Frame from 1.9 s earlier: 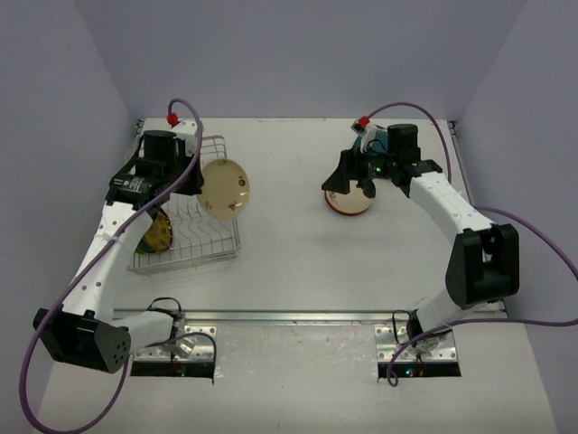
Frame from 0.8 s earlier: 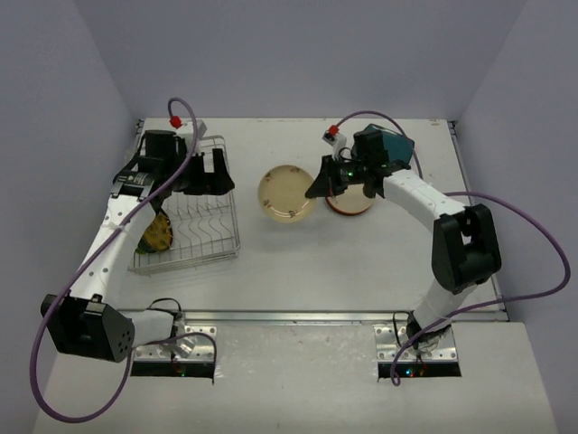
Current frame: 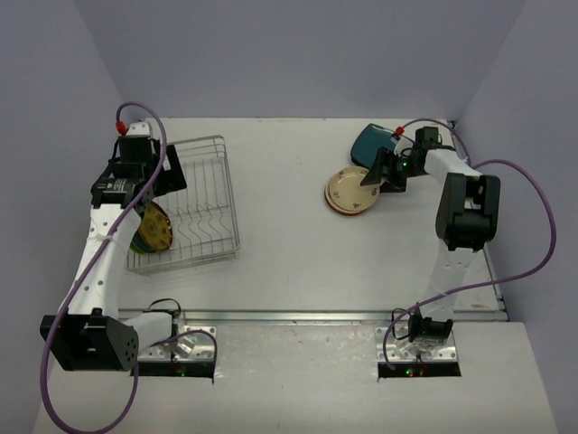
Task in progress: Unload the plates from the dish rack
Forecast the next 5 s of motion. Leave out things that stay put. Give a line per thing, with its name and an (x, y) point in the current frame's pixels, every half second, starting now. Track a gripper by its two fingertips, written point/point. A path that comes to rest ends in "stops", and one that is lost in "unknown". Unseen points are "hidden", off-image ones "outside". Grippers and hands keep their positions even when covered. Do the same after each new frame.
yellow patterned plate with dark rim: (154, 226) (154, 226) (154, 226) (152, 217) (168, 192) (216, 174) (258, 179) (316, 180) (355, 186) (350, 191) (350, 191)
robot's left gripper: (142, 188)/(176, 181) (135, 209)/(155, 207) (133, 219)/(148, 218) (140, 218)/(141, 218) (132, 180)/(132, 180) (206, 171)/(206, 171) (227, 178)/(227, 178) (149, 178)/(184, 174) (138, 188)/(170, 182) (128, 212)/(153, 207) (126, 218)/(142, 216)
robot's right gripper: (363, 185)/(378, 191) (366, 172)/(389, 174) (354, 182)/(377, 181) (354, 181)/(377, 180) (350, 180)/(372, 179) (301, 187)/(315, 180) (266, 178)/(266, 178) (343, 178)/(343, 178) (371, 187)/(372, 187) (361, 184)/(383, 188) (350, 183)/(374, 180)

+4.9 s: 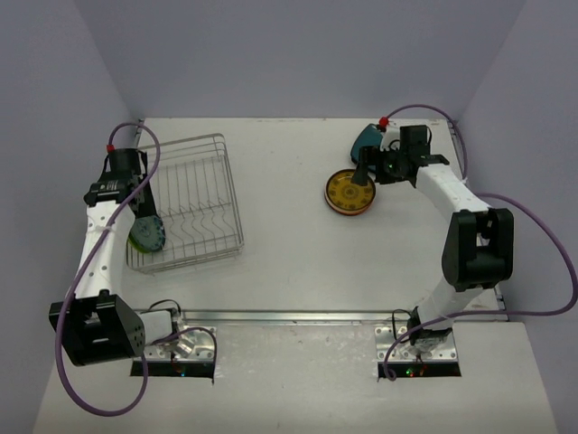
blue patterned plate: (146, 227) (146, 227) (146, 227) (147, 227) (140, 192) (201, 161) (255, 185) (285, 184) (361, 183) (352, 189) (350, 190)
robot's left gripper: (125, 217)/(141, 215) (129, 220)/(144, 219) (127, 221)/(141, 220) (131, 221)/(133, 221) (127, 185)/(127, 185) (180, 156)/(180, 156) (229, 176)/(229, 176) (195, 168)/(223, 171) (151, 173)/(184, 168) (135, 184)/(170, 179) (122, 217)/(147, 214)
robot's right gripper: (353, 180)/(377, 177) (350, 185)/(374, 182) (351, 186)/(375, 183) (351, 187)/(376, 183) (350, 185)/(375, 181) (329, 179)/(347, 176) (269, 184)/(280, 175) (290, 176)/(290, 176) (376, 182)/(376, 182) (362, 180)/(381, 188) (351, 181)/(375, 180)

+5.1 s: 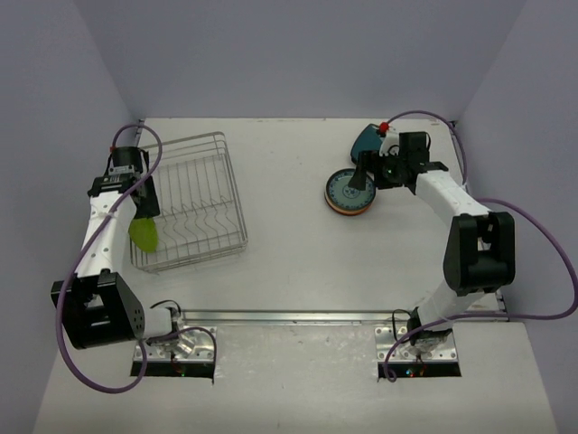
lime green plate: (142, 227) (143, 226) (144, 217) (157, 186) (247, 183) (266, 198) (264, 205) (264, 203) (313, 171) (353, 181) (350, 187)
robot's left gripper: (121, 220)/(145, 217) (129, 222)/(140, 221) (133, 216)/(133, 216) (118, 170)/(118, 170) (233, 179)/(233, 179) (245, 183)/(245, 183) (243, 194)/(243, 194) (243, 190)/(243, 190) (205, 178)/(235, 184) (192, 174)/(224, 176) (194, 174)/(225, 176)
robot's right gripper: (350, 184)/(374, 182) (348, 190)/(371, 189) (347, 189)/(370, 187) (342, 186)/(364, 183) (289, 174)/(302, 166) (275, 181)/(284, 175) (294, 153)/(301, 151) (285, 193)/(286, 192) (340, 168)/(340, 168) (373, 182)/(373, 182) (365, 174)/(387, 180)

